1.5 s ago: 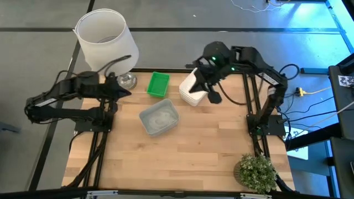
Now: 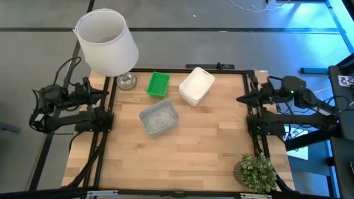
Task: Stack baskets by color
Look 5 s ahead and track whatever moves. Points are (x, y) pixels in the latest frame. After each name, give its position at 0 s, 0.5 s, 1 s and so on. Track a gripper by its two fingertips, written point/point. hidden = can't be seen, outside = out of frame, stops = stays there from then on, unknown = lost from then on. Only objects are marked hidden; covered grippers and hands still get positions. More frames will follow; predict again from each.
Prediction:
robot's left gripper: (109, 92)/(109, 92) (109, 91)/(109, 91) (125, 92)/(125, 92) (137, 96)/(137, 96) (140, 100)/(140, 100) (139, 97)/(139, 97) stops
robot's right gripper: (235, 100)/(235, 100) (251, 104)/(251, 104) (243, 104)/(243, 104) (228, 108)/(228, 108) (222, 113)/(222, 113) stops

